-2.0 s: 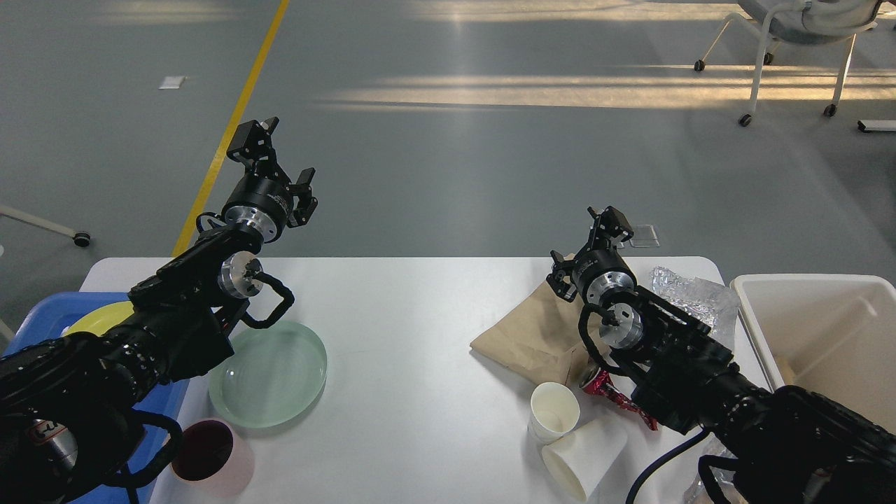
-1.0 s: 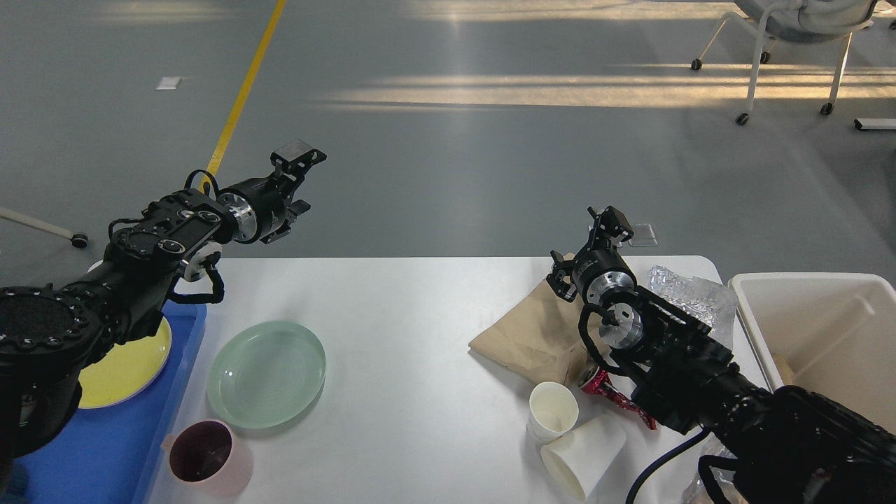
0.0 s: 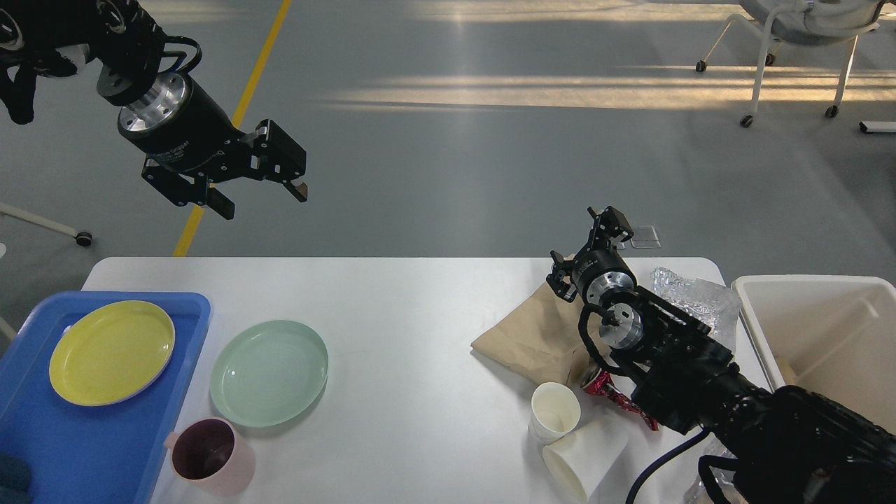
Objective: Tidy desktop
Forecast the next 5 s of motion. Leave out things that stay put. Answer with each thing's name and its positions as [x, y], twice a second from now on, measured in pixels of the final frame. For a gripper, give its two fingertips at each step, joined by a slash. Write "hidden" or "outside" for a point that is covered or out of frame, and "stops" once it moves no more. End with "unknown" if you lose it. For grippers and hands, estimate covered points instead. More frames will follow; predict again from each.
pink mug: [211, 458] [211, 458] [211, 458] [211, 458] [211, 458] [211, 458] [211, 458] [211, 460] [211, 462] [203, 477] [202, 444]
robot's left gripper: [301, 193]/[234, 208] [271, 241]/[197, 245] [222, 336]/[142, 333] [206, 408]/[135, 401] [187, 445]/[115, 437] [186, 476]/[115, 472] [181, 467]/[111, 464] [194, 470]/[129, 469] [191, 477]/[164, 477] [181, 485]/[181, 485] [179, 456]/[179, 456]

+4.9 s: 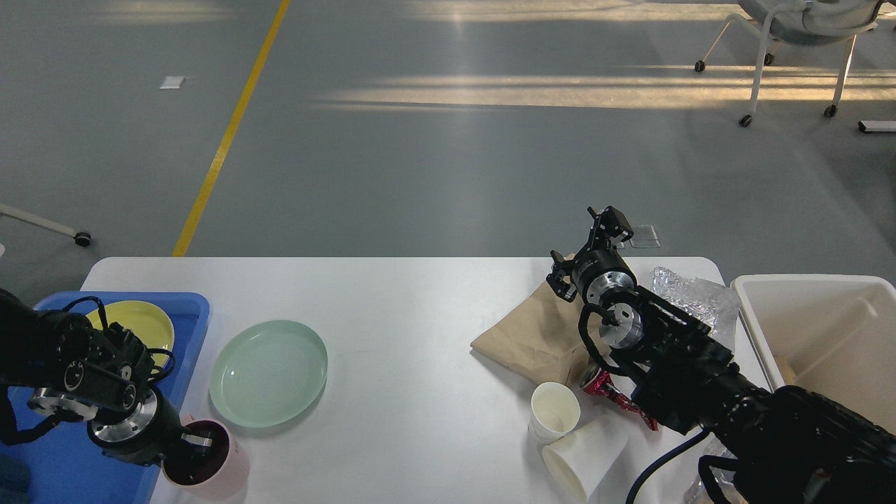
pink mug: [206, 461] [184, 376] [159, 291] [115, 388] [86, 440] [68, 454] [69, 467] [67, 473] [60, 474] stops
robot's left gripper: [184, 463]/[184, 463] [164, 403]/[164, 403] [149, 253]/[149, 253] [79, 427]/[79, 427] [60, 457]/[60, 457] [30, 459]/[28, 459] [62, 461]/[33, 459] [70, 462]/[28, 460] [35, 461]/outside [103, 329]/[50, 337] [152, 180]/[98, 185]

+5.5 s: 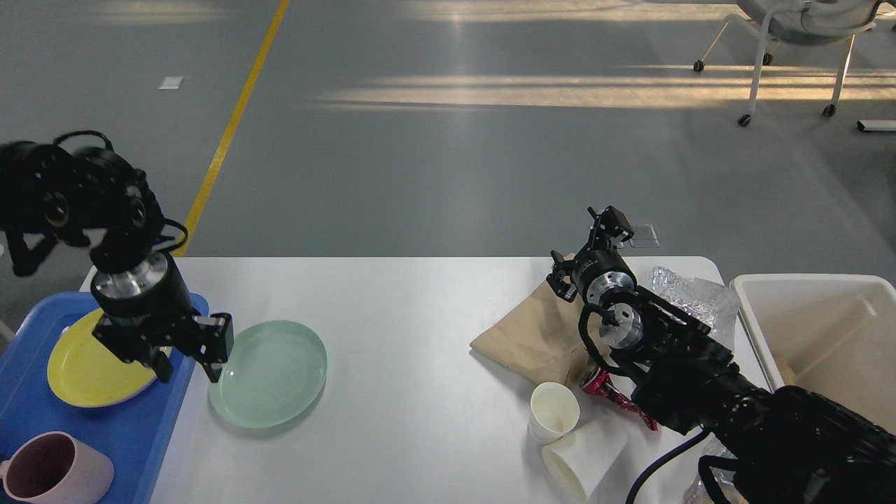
pale green plate: [269, 374] [269, 374] [269, 374] [269, 374] [271, 375] [294, 401] [294, 393] [266, 342] [263, 269] [194, 279] [134, 298]
robot's left gripper: [215, 378]/[172, 377] [258, 412]/[221, 419] [259, 418]/[224, 435] [242, 414]/[218, 429] [246, 422]/[234, 430] [237, 434]/[237, 434] [234, 416]/[234, 416] [185, 344]/[185, 344] [173, 232]/[173, 232] [89, 269]/[89, 269] [70, 272]/[70, 272]

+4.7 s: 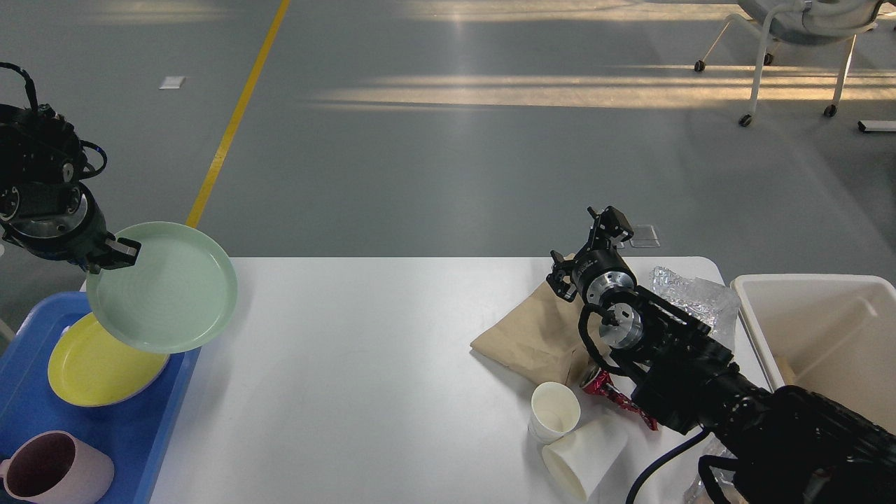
pale green plate: [162, 287] [114, 306] [95, 331] [106, 340] [115, 351] stops
robot's left gripper: [90, 261]/[90, 261] [36, 288]/[36, 288] [18, 328]/[18, 328] [36, 342]/[22, 344] [52, 325]/outside [89, 298]/[27, 306] [157, 157]/[91, 163] [224, 50]/[154, 52] [277, 67]/[221, 79] [301, 8]/[260, 37] [295, 48]/[277, 98]

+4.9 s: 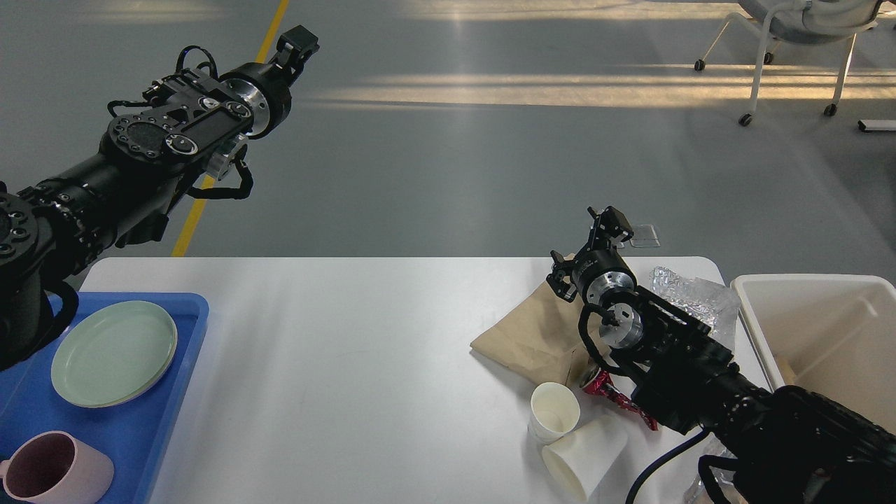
robot's left gripper: [306, 46]/[281, 93] [250, 35]/[261, 93] [164, 12]/[190, 74] [184, 29]/[209, 87] [222, 65]/[242, 120] [236, 66]/[262, 121] [253, 92]/[279, 143] [272, 136]/[298, 181] [284, 155]/[309, 199] [269, 150]/[297, 191] [269, 149]/[296, 190]

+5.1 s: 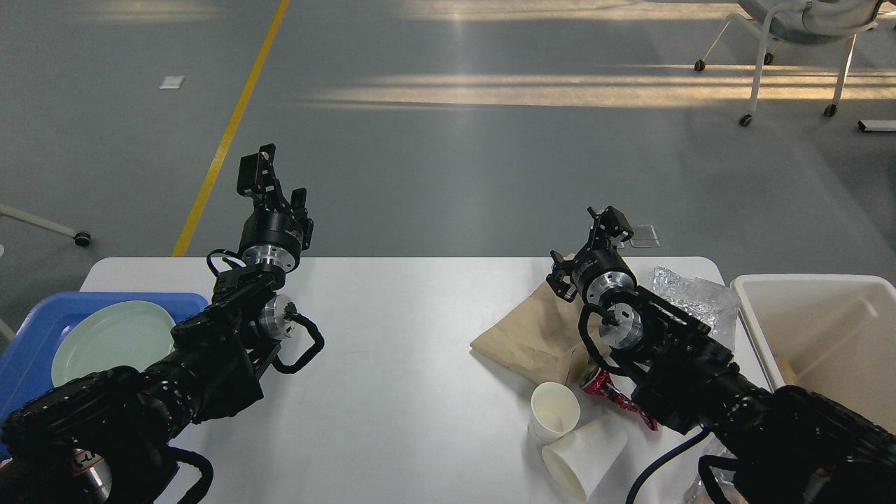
robot's right gripper: [590, 210]/[557, 249] [590, 210]/[557, 249] [589, 209]/[556, 249] [641, 139]/[603, 182] [643, 39]/[631, 99] [611, 21]/[656, 59] outside outside [641, 120]/[716, 145] [663, 120]/[737, 148] [676, 117]/[748, 150]

